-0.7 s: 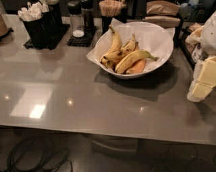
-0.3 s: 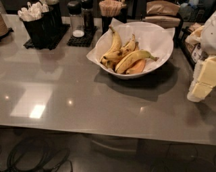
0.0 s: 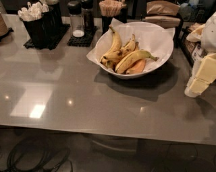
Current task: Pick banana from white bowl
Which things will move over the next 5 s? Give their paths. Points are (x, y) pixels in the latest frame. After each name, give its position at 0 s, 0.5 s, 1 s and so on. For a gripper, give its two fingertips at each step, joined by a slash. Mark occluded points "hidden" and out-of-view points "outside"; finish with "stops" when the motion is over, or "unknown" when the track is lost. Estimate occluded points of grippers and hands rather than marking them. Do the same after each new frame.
robot gripper: (190, 94)/(187, 38) (181, 77)/(184, 29) (179, 72)/(185, 26) (164, 62)/(161, 20) (159, 55)/(154, 15) (158, 51)/(153, 13) (155, 52)/(150, 16) (149, 58)/(145, 28) (144, 64)/(141, 39) (140, 65)/(138, 45) (139, 64)/(137, 49)

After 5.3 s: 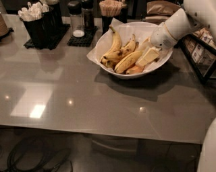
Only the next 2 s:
yellow banana with green stem: (133, 59) (134, 57) (139, 44) (143, 35) (141, 39)
robot gripper: (138, 64)/(137, 51) (141, 60)/(140, 48) (148, 46)/(149, 32) (153, 40)/(157, 25) (151, 48)/(158, 33)

